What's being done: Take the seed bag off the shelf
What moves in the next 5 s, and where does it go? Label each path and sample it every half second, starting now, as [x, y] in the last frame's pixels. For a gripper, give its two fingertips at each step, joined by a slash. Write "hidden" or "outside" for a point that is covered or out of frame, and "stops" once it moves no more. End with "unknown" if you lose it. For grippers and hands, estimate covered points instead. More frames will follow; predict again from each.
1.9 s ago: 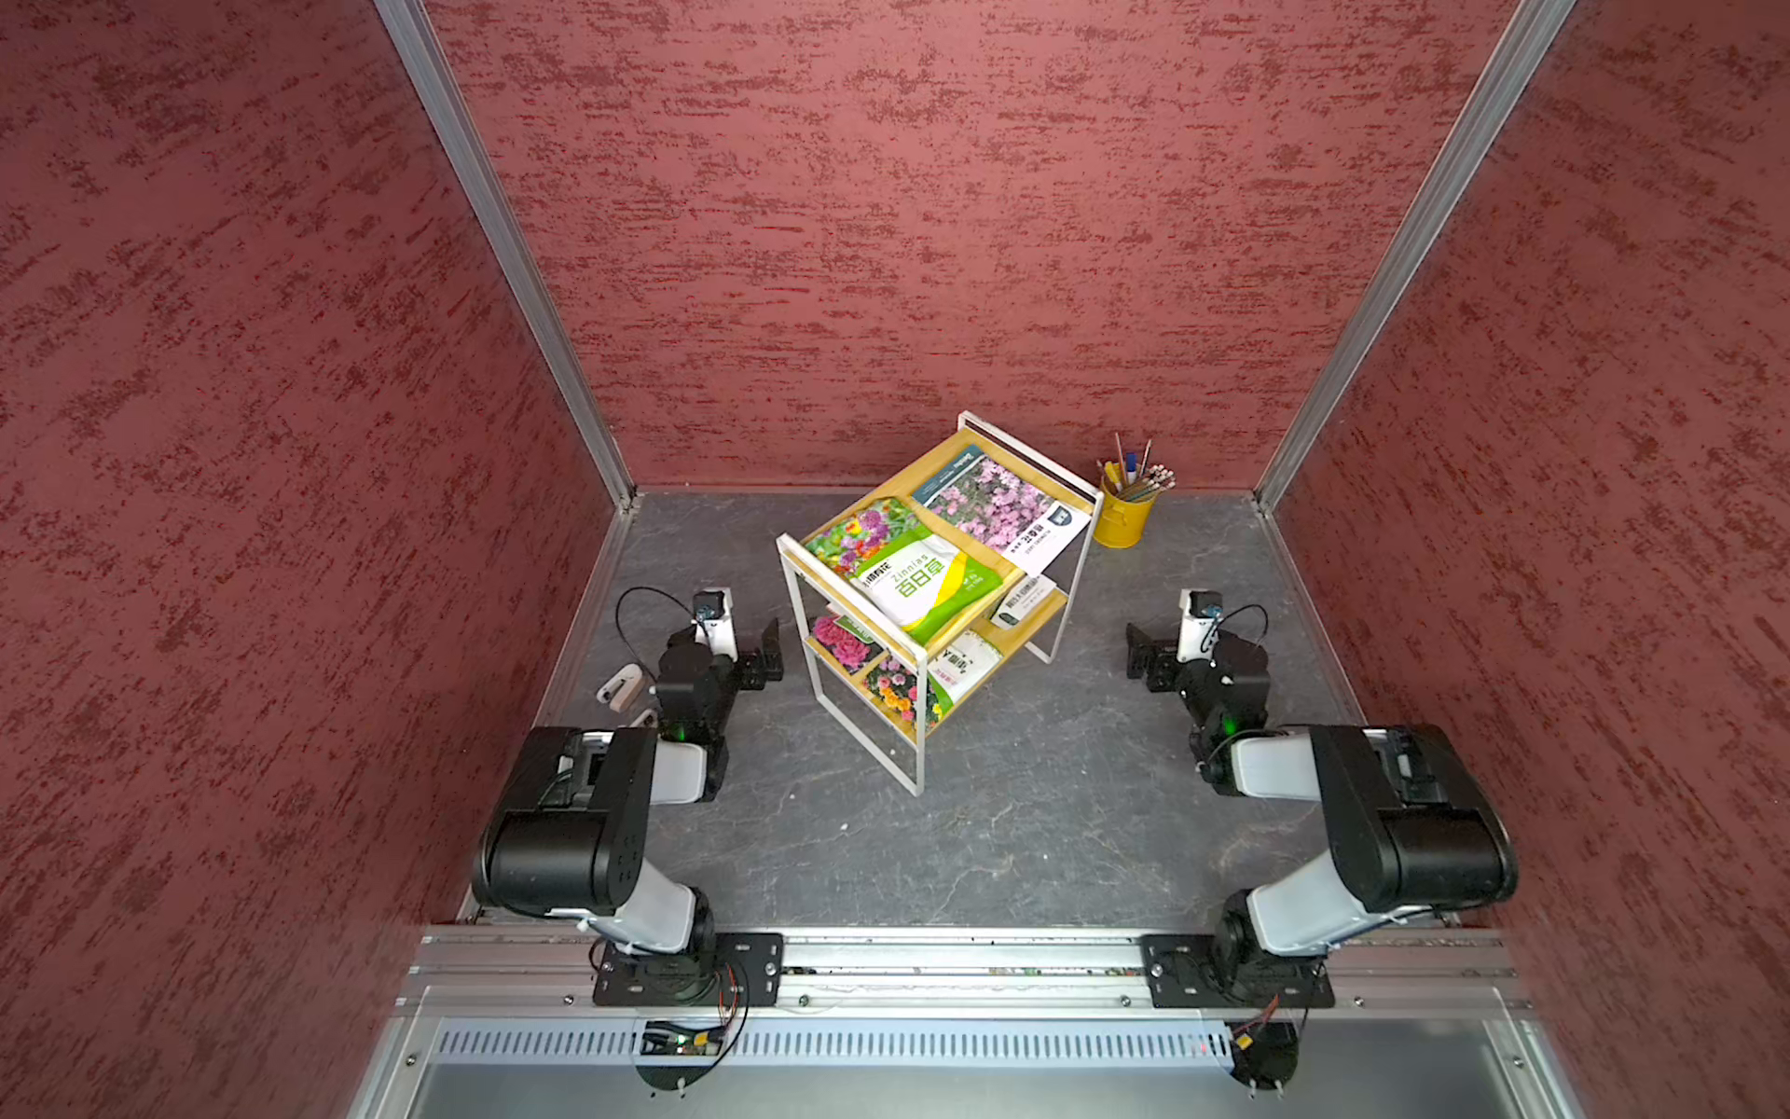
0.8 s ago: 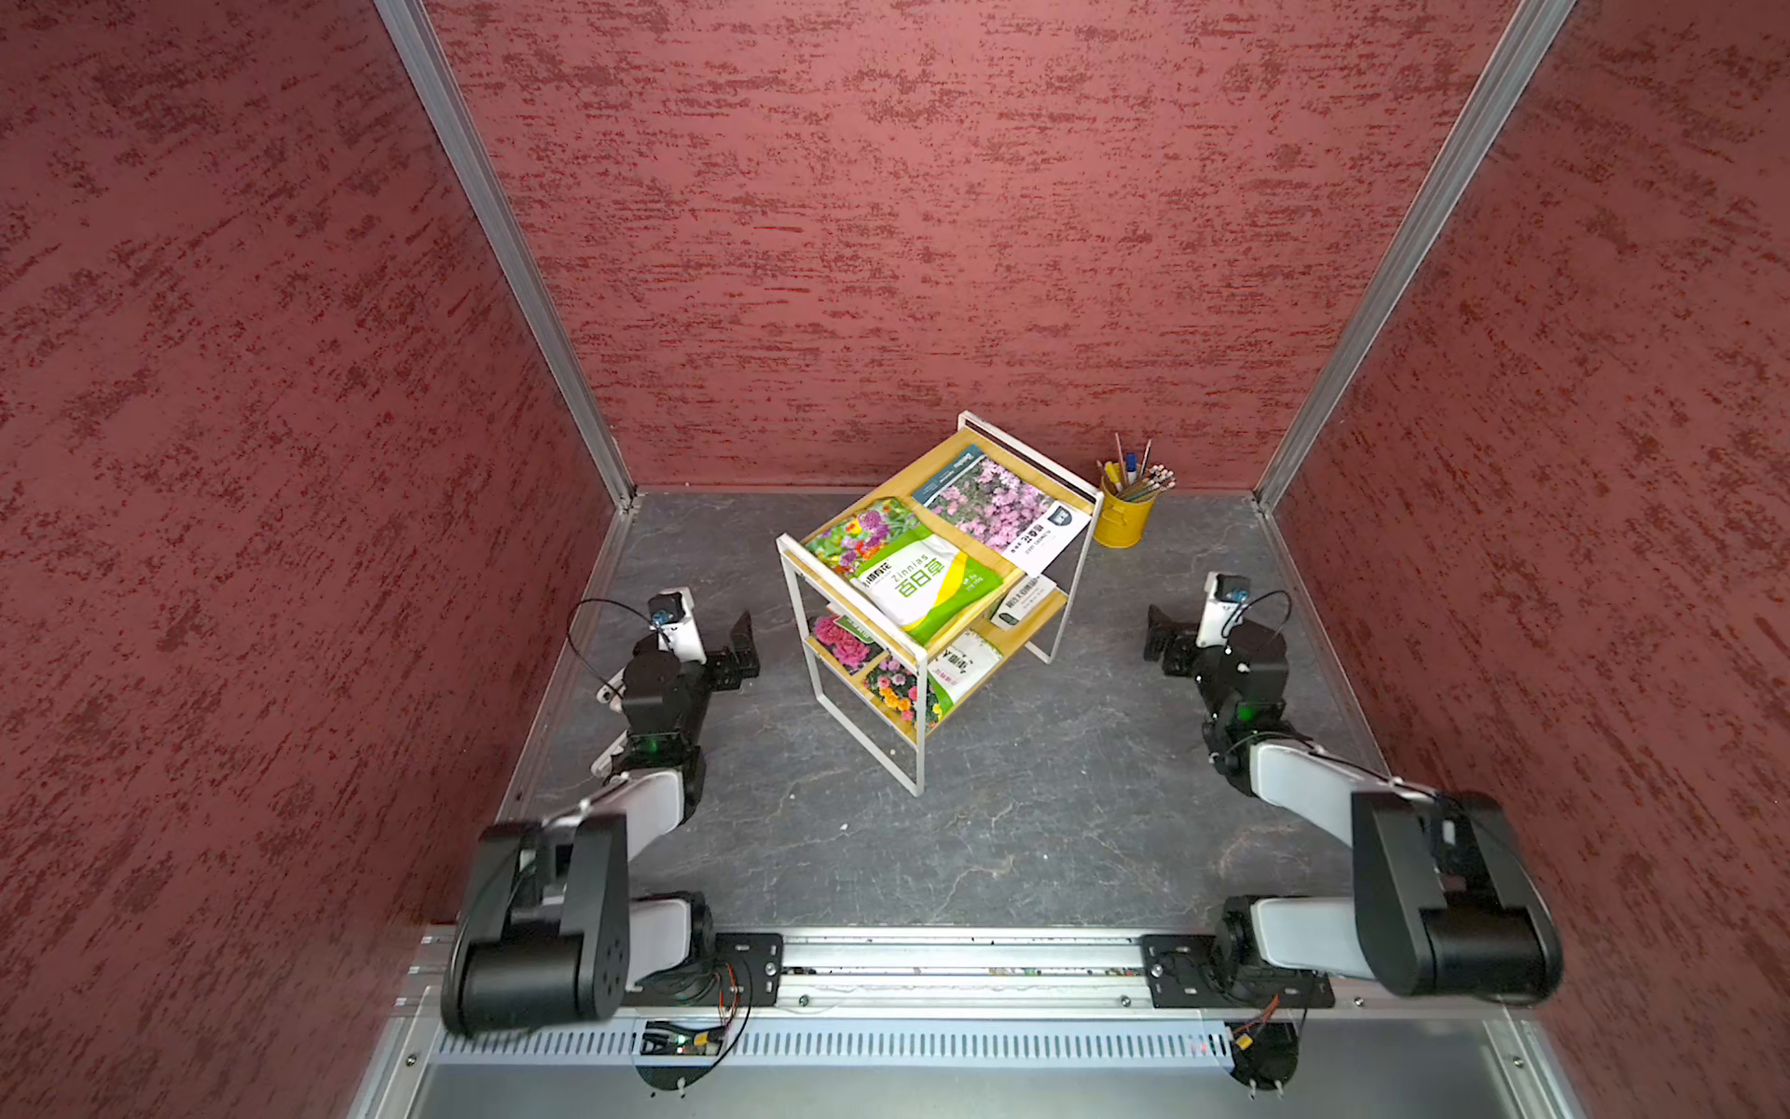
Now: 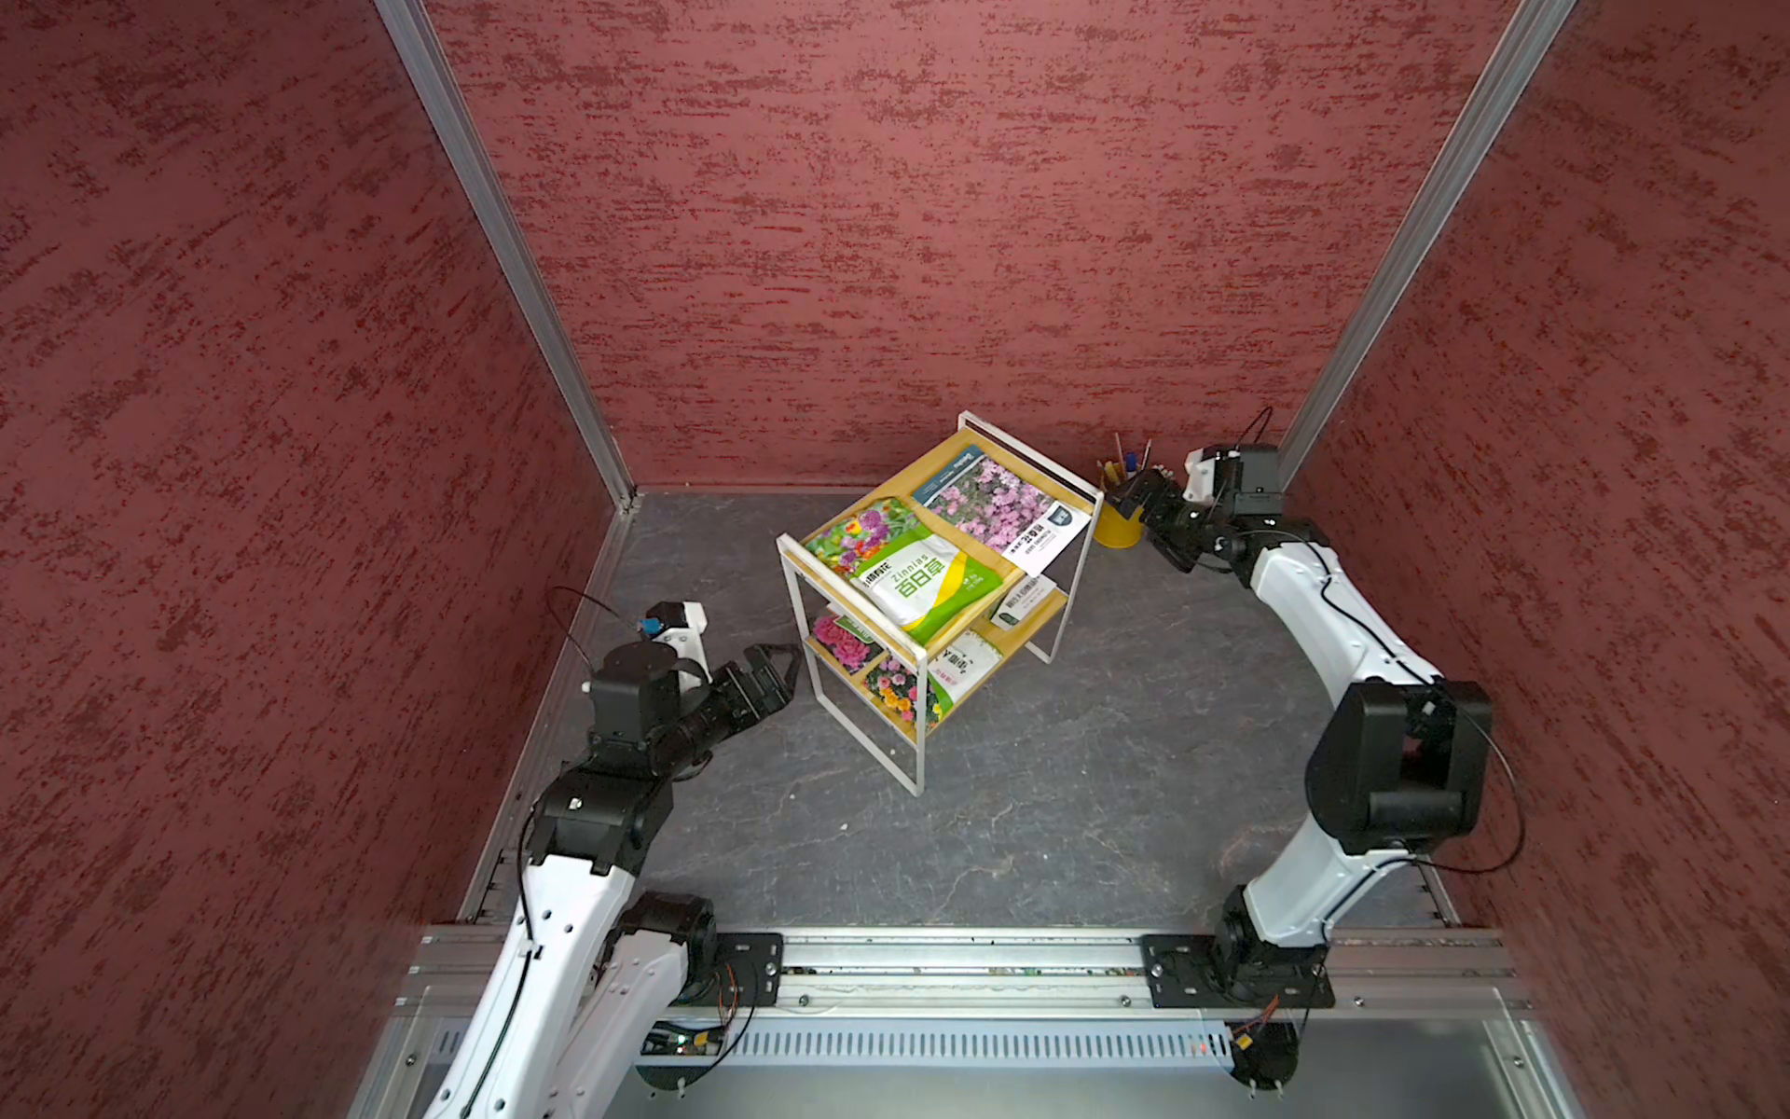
wooden shelf with white frame: [940, 590] [940, 590] [935, 580] [945, 553] [950, 541] [951, 540] [946, 542] stops
bright green seed bag: [903, 568] [903, 568] [890, 552] [884, 504] [886, 482] [887, 481] [882, 484] stops
white seed bag with multicolored flowers: [926, 674] [926, 674] [918, 666] [907, 621] [904, 603] [903, 601] [896, 604] stops
robot's left gripper: [748, 681]/[802, 651] [794, 662]/[849, 634] [798, 583]/[851, 560] [821, 520]/[870, 501] [834, 509]/[884, 491] [805, 563]/[860, 541] [755, 621]/[815, 587] [697, 644]/[767, 599] [688, 591]/[768, 549] [844, 440]/[915, 402] [898, 494]/[969, 465]
robot's right gripper: [1109, 494]/[1149, 534] [1070, 512]/[1107, 552] [1077, 540]/[1118, 579] [1088, 586]/[1133, 624] [1088, 590]/[1134, 630] [1066, 557]/[1110, 596] [1054, 572]/[1096, 613] [1042, 589]/[1086, 629] [1070, 606]/[1122, 645] [1085, 616]/[1138, 656] [1091, 633]/[1145, 671]

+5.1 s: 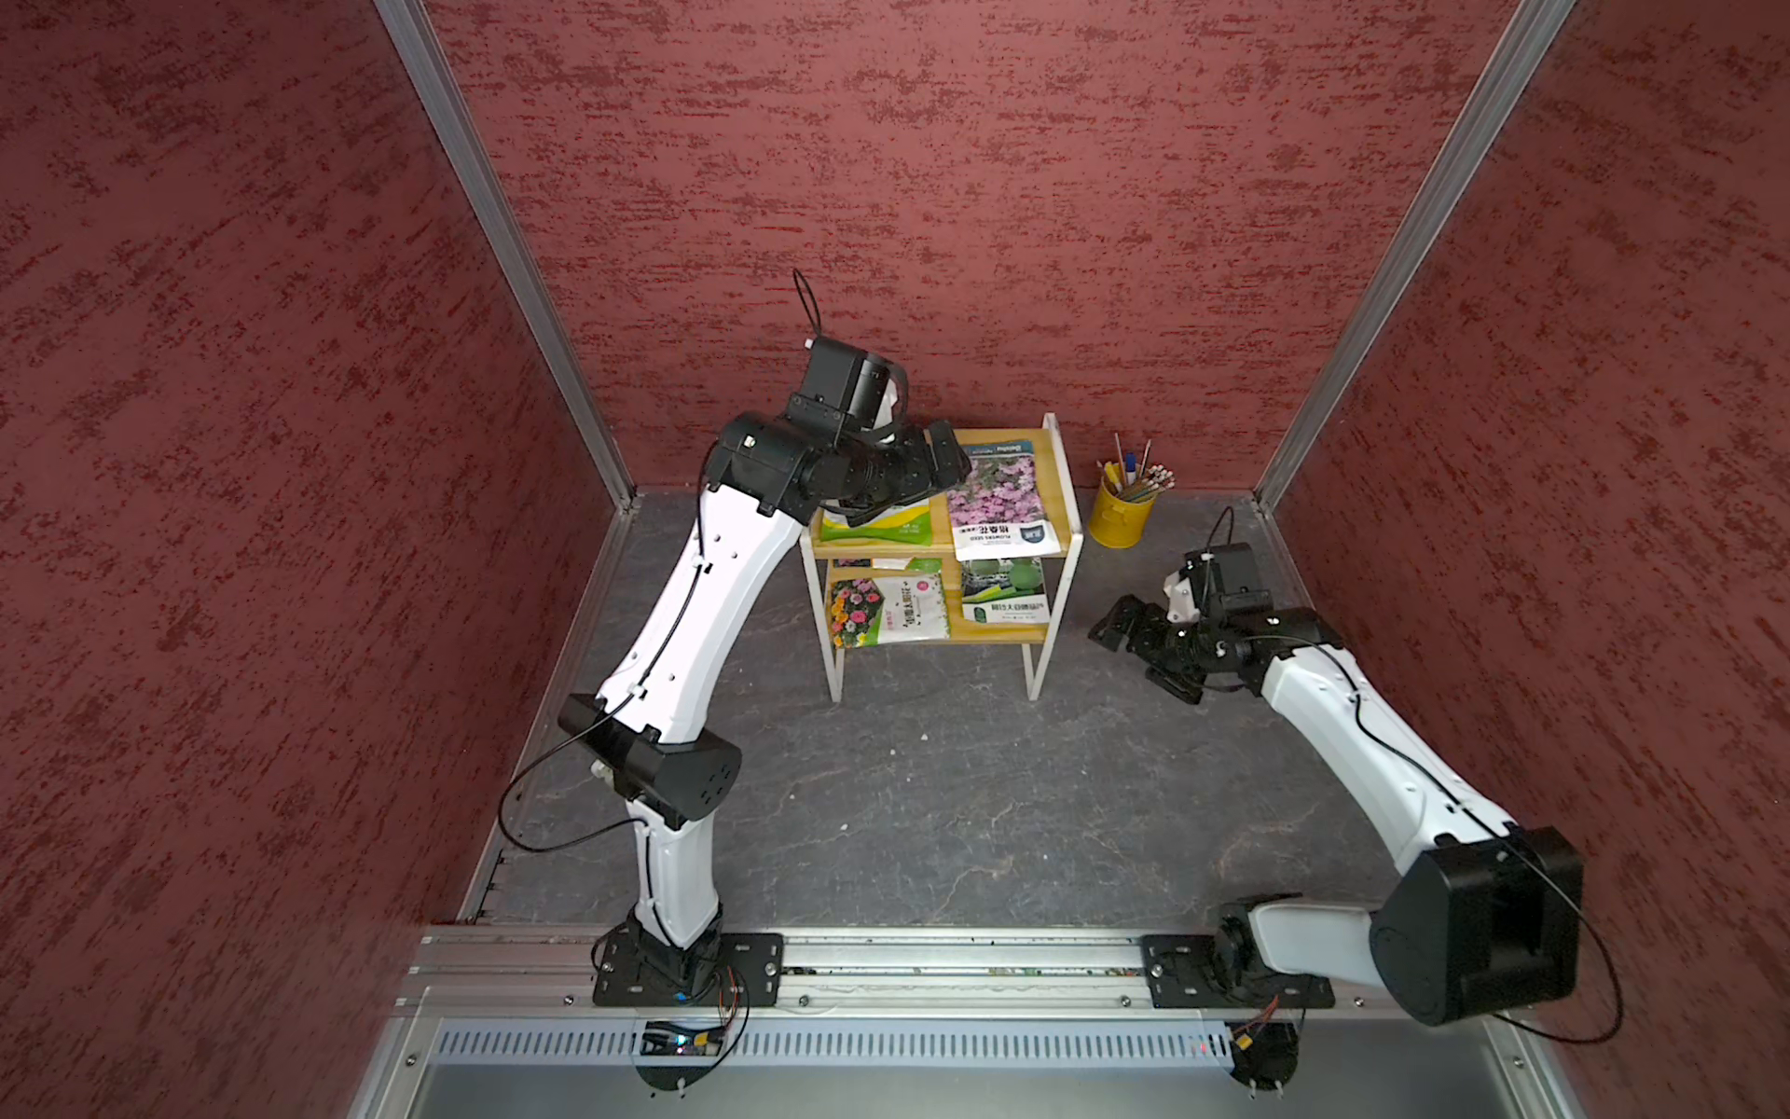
robot's left gripper: [897, 495]/[968, 466] [892, 515]/[963, 486] [872, 461]/[941, 427] [892, 450]/[961, 429] [882, 464]/[955, 442] [890, 467]/[962, 438] [885, 459]/[957, 429] [845, 480]/[921, 452] [860, 499]/[937, 469] [860, 484]/[937, 454] [817, 493]/[895, 457]

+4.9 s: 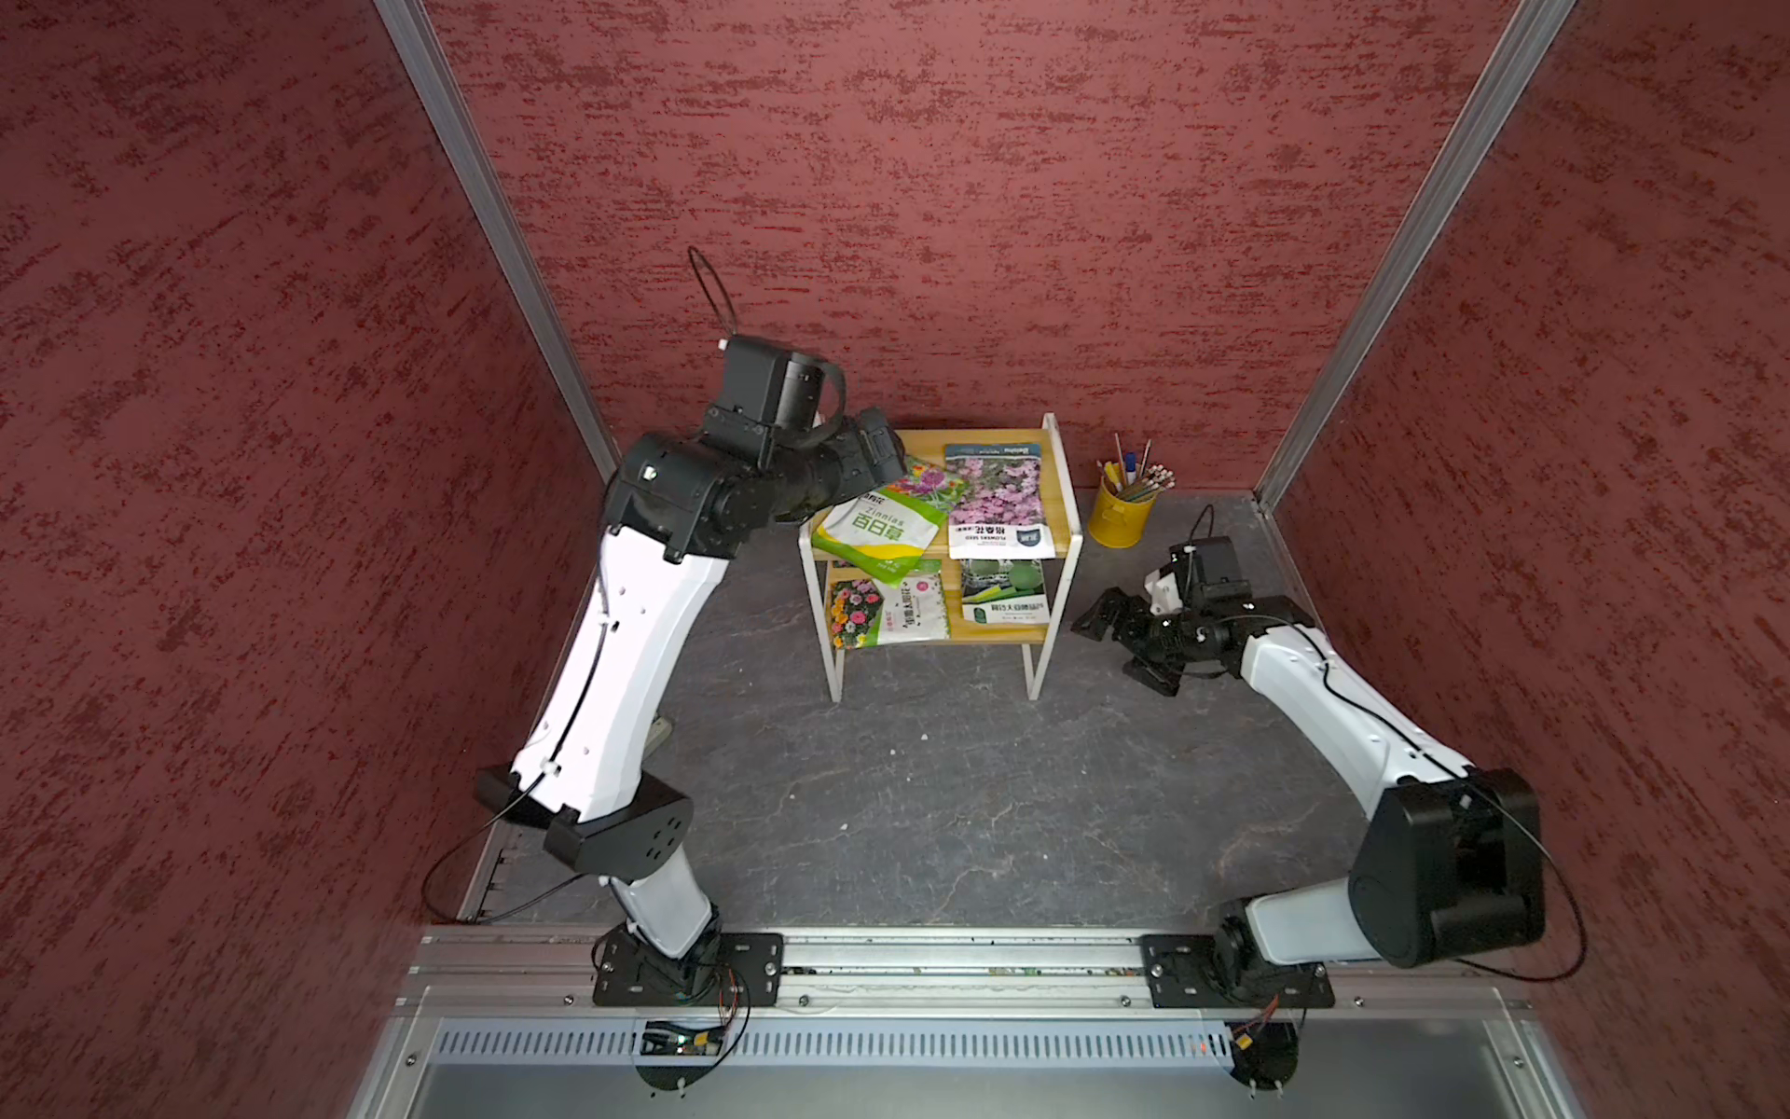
bright green seed bag: [892, 512] [892, 512] [892, 512] [892, 512] [892, 512] [897, 509] [907, 493] [911, 478] [892, 462] [855, 416] [764, 420]
robot's left gripper: [824, 483]/[901, 447] [811, 615]/[883, 577] [818, 660]/[875, 607] [855, 603]/[906, 550] [889, 567]/[925, 520] [892, 555]/[914, 521] [901, 538]/[902, 538] [906, 523]/[907, 522] [891, 476]/[891, 475] [841, 411]/[841, 410] [739, 390]/[740, 388]

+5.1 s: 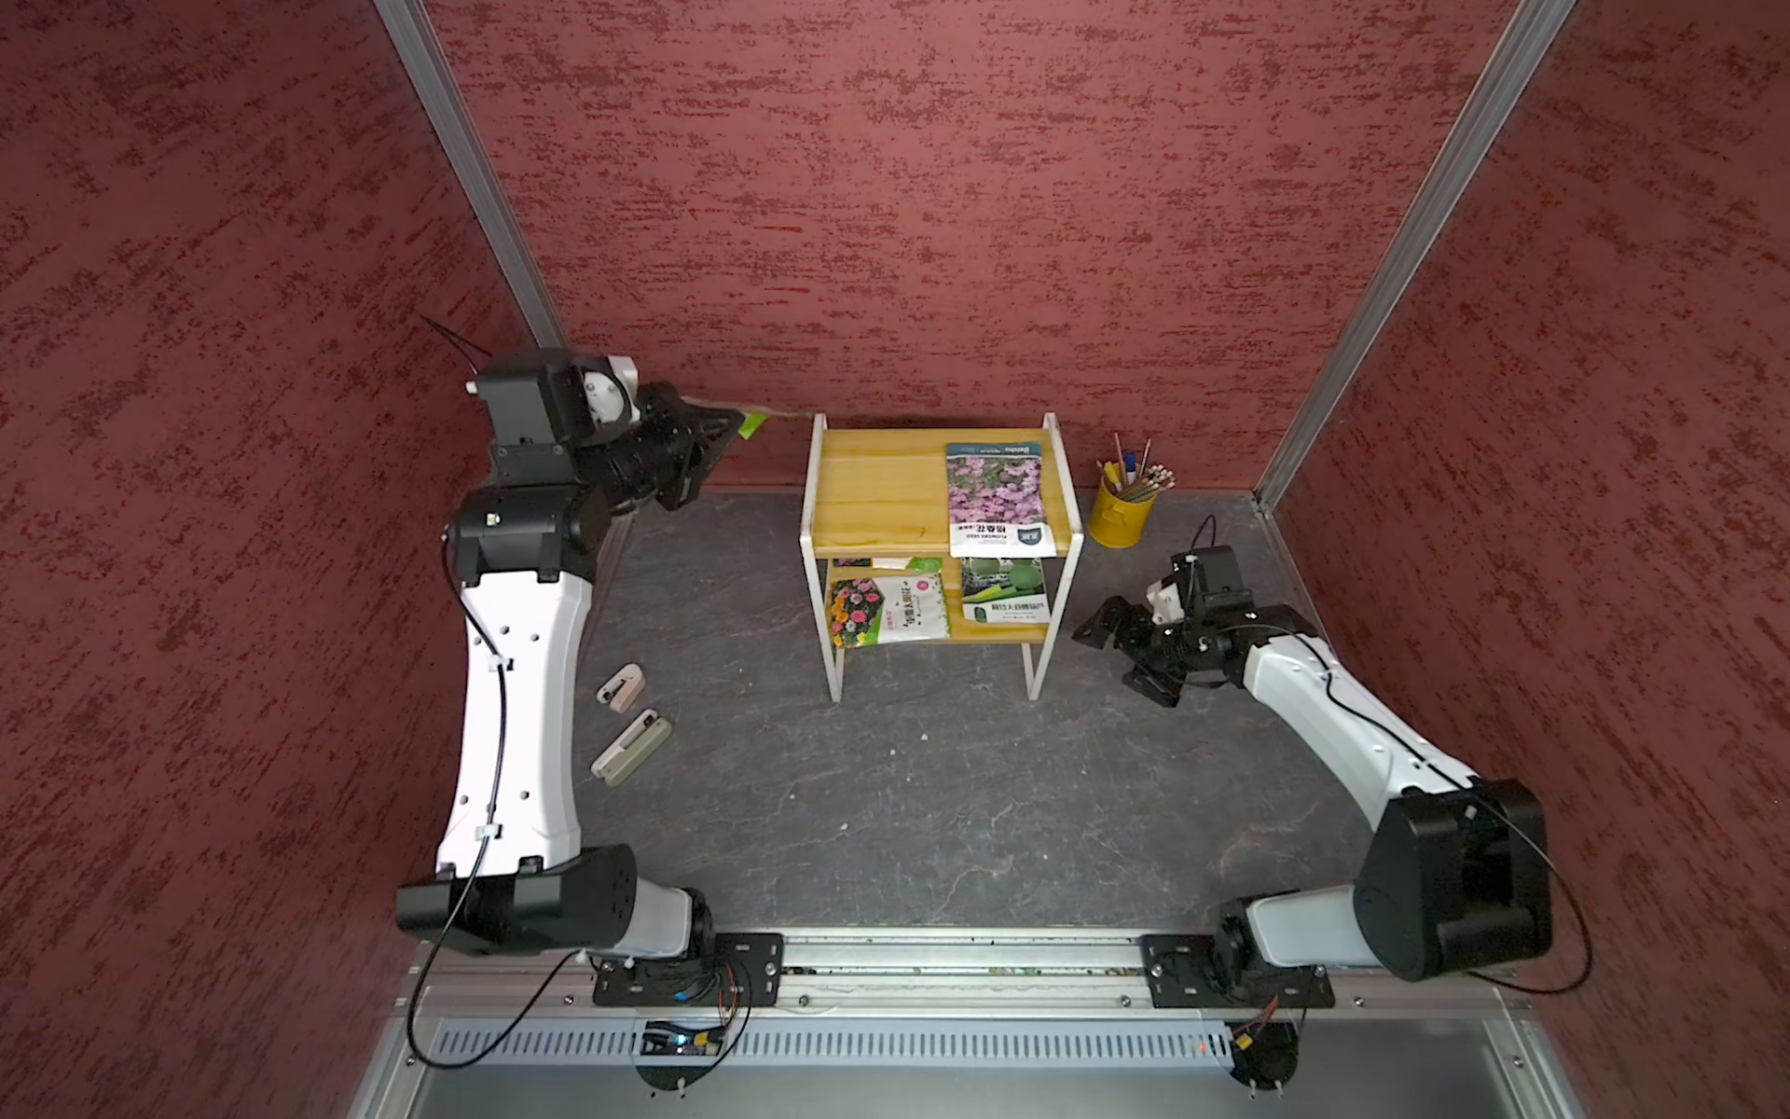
bright green seed bag: [750, 422] [744, 643] [745, 676] [750, 690] stops
robot's left gripper: [739, 422]/[739, 420] [750, 645]/[750, 644] [756, 723]/[757, 722] [728, 747]/[757, 676] [665, 620]/[718, 556] [700, 616]/[758, 561] [711, 635]/[766, 579] [713, 653]/[767, 595] [709, 651]/[760, 592] stops
robot's right gripper: [1075, 635]/[1123, 678] [1072, 640]/[1119, 683] [1069, 646]/[1115, 688] [1070, 648]/[1118, 690] [1105, 482]/[1156, 521] [1085, 357]/[1131, 397] [968, 437]/[1022, 465] [944, 466]/[1001, 491] [923, 476]/[982, 497] [894, 481]/[955, 500] [902, 470]/[965, 489]

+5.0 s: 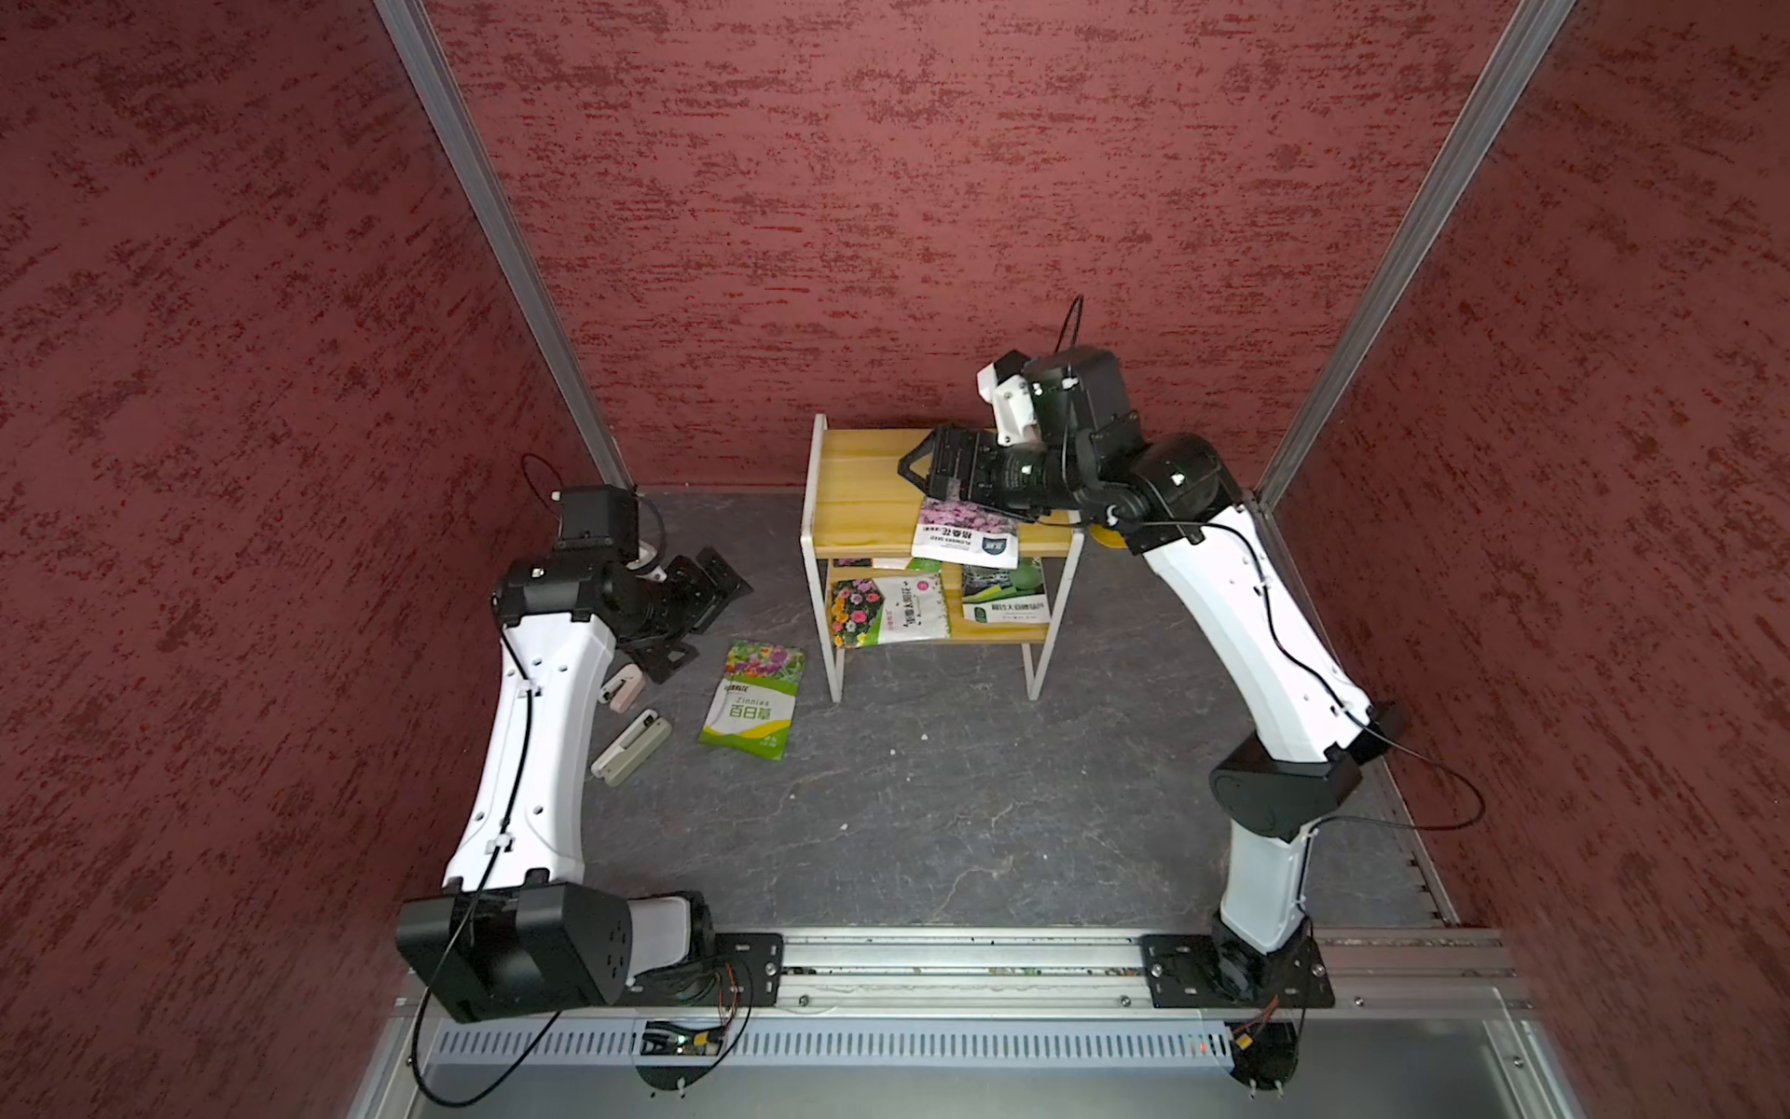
robot's right gripper: [904, 464]/[968, 484] [974, 487]/[1045, 502] [1004, 576]/[1071, 596] [964, 544]/[1022, 566] [957, 528]/[1003, 550] [958, 531]/[979, 543] [964, 522]/[997, 551] [956, 472]/[992, 506] [872, 430]/[915, 452] [885, 457]/[926, 476] [884, 449]/[930, 472]

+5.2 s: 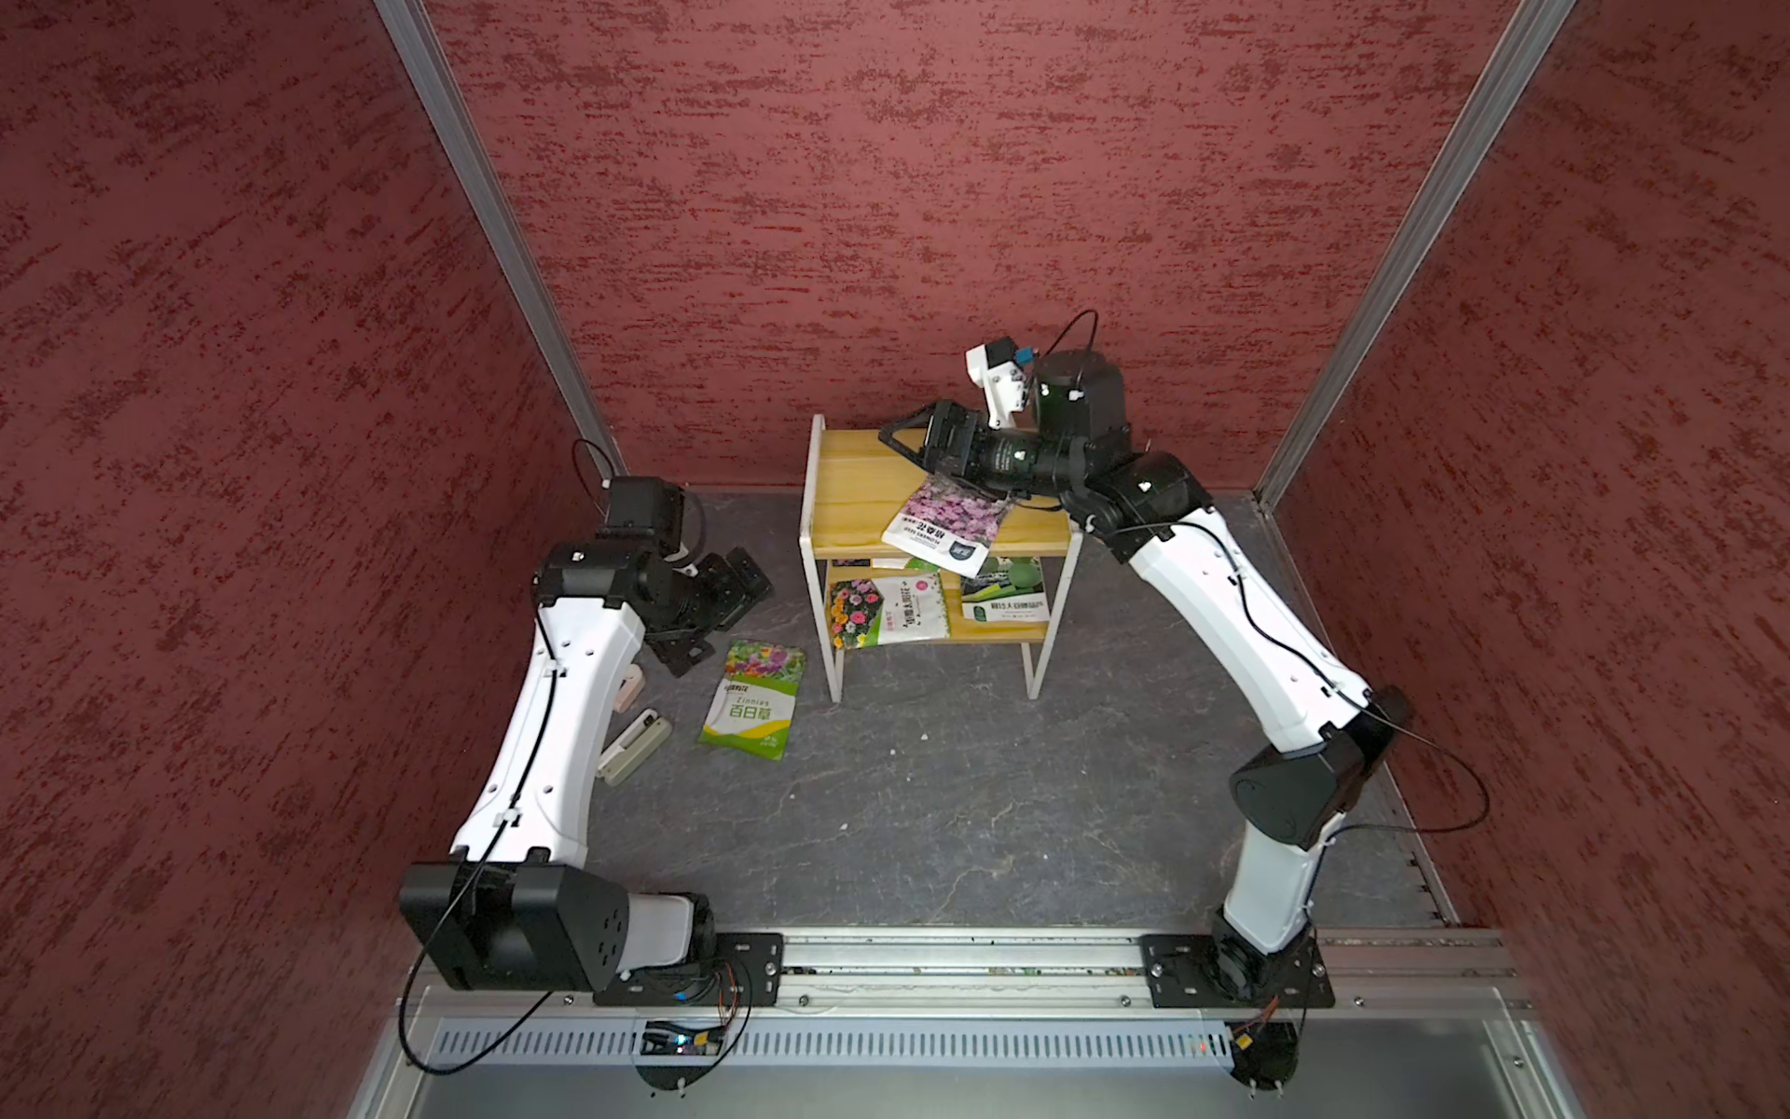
pink flower seed bag: [957, 509] [957, 509] [958, 507] [961, 504] [963, 497] [963, 491] [957, 487] [954, 472] [1056, 449] [1196, 496] [1164, 630]
robot's right gripper: [887, 428]/[933, 454] [969, 500]/[1016, 526] [950, 542]/[995, 572] [935, 525]/[971, 559] [933, 516]/[963, 554] [941, 493]/[962, 529] [947, 510]/[953, 520] [948, 520]/[949, 521] [1029, 404]/[1029, 405] [1193, 526]/[1193, 528] [1146, 682]/[1147, 683]

